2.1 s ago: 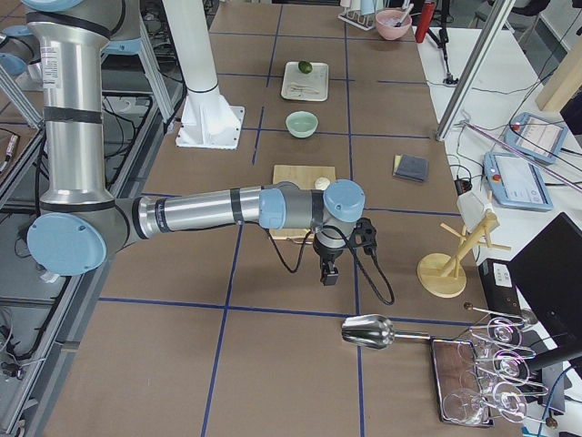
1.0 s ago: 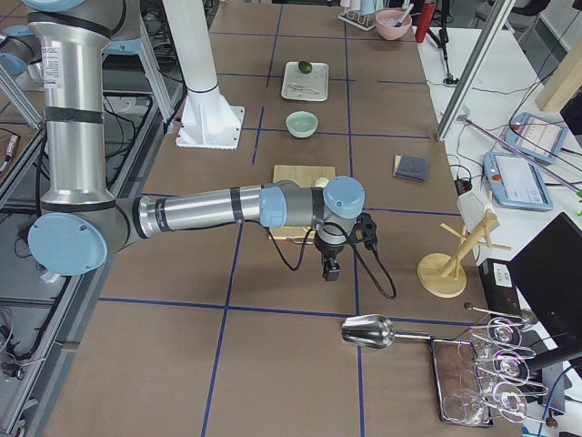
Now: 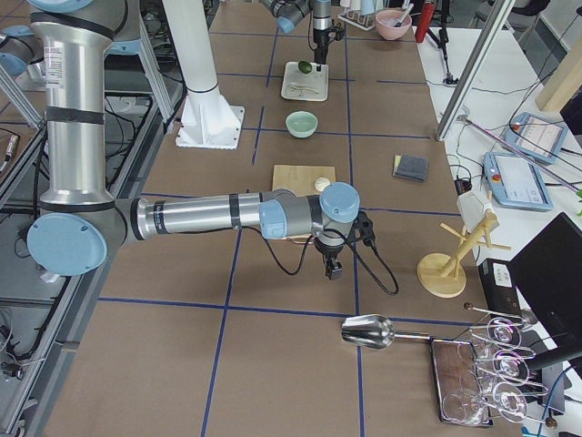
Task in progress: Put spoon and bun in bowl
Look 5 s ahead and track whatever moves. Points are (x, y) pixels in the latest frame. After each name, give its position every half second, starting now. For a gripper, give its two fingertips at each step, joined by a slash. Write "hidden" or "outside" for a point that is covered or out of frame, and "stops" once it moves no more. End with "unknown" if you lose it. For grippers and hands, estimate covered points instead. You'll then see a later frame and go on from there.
white spoon: (304, 88) (304, 88) (304, 88) (304, 88) (304, 89) (306, 99) (307, 109) (309, 117) stops
robot's left gripper: (324, 62)/(319, 69) (317, 78)/(314, 87) (313, 84)/(310, 91) (312, 87)/(310, 91) (312, 86)/(311, 88) (316, 92)/(316, 94) (316, 108)/(317, 110) (316, 111)/(318, 113) (314, 100)/(319, 108) stops
robot's right gripper: (320, 244)/(329, 273) (319, 243)/(328, 272) (318, 244)/(327, 272) (318, 244)/(327, 272) (318, 241)/(327, 269) (320, 226)/(329, 254) (319, 206)/(326, 232) (313, 191)/(317, 216) (312, 169)/(314, 192) (316, 172)/(317, 189) (321, 175)/(322, 192)

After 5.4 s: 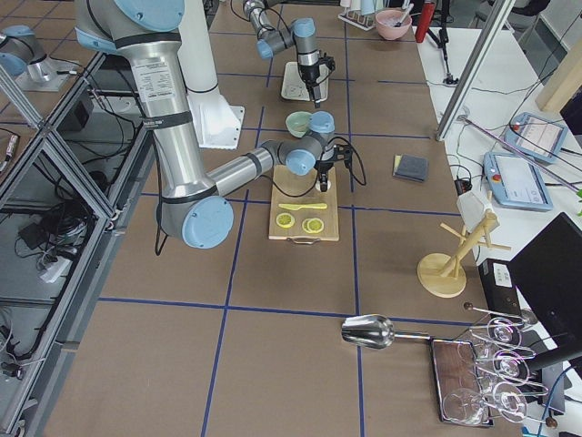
round white bun: (322, 184) (322, 159) (322, 136) (310, 118) (300, 124) stops
robot's left gripper: (314, 99)/(319, 106) (325, 83)/(329, 90) (332, 61)/(332, 69) (333, 58)/(333, 66) (333, 58)/(334, 66) (333, 58)/(334, 67) (332, 53)/(331, 63) (336, 30)/(331, 38) outside/(336, 8) (331, 1)/(326, 7) (326, 1)/(321, 8)
robot's right gripper: (323, 179)/(323, 189) (326, 169)/(327, 175) (322, 133)/(322, 139) (308, 114)/(307, 121) (301, 112)/(300, 121) (302, 106)/(300, 124) (314, 135)/(314, 154) (332, 183)/(336, 206) (333, 221)/(341, 247) (326, 237)/(336, 264) (323, 242)/(332, 270)

